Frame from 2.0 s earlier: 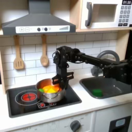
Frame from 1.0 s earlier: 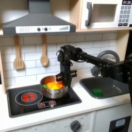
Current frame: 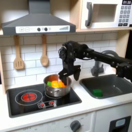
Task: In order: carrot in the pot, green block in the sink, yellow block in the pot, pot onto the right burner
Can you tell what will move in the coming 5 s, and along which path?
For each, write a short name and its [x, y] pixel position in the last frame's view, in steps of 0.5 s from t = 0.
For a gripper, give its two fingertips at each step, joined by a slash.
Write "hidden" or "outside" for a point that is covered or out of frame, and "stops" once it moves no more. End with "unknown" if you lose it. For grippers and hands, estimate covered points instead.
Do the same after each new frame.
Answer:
gripper: [66, 83]/[75, 79] [65, 76]/[74, 72] [66, 86]/[69, 85] [62, 93]/[62, 93] [56, 98]/[56, 98] [54, 101]/[54, 101] [53, 102]/[53, 102] [53, 102]/[53, 102] [53, 104]/[53, 104] [55, 98]/[55, 98] [54, 81]/[54, 81]

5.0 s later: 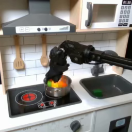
gripper: [54, 81]/[54, 81] [55, 78]/[59, 75] [72, 93]/[78, 89] [72, 86]/[73, 86] [68, 81]/[68, 81] [64, 76]/[64, 76] [64, 76]/[66, 74] [63, 75]/[66, 73] [59, 66]/[59, 66] [54, 58]/[54, 58] [48, 46]/[48, 46]

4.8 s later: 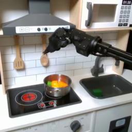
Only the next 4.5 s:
gripper: [50, 50]/[50, 50] [46, 42]/[46, 42] [48, 38]/[48, 38] [50, 32]/[50, 32] [47, 29]/[47, 29] [45, 31]/[45, 31] [45, 31]/[45, 31] [44, 31]/[44, 31] [44, 31]/[44, 31] [56, 40]/[58, 39]

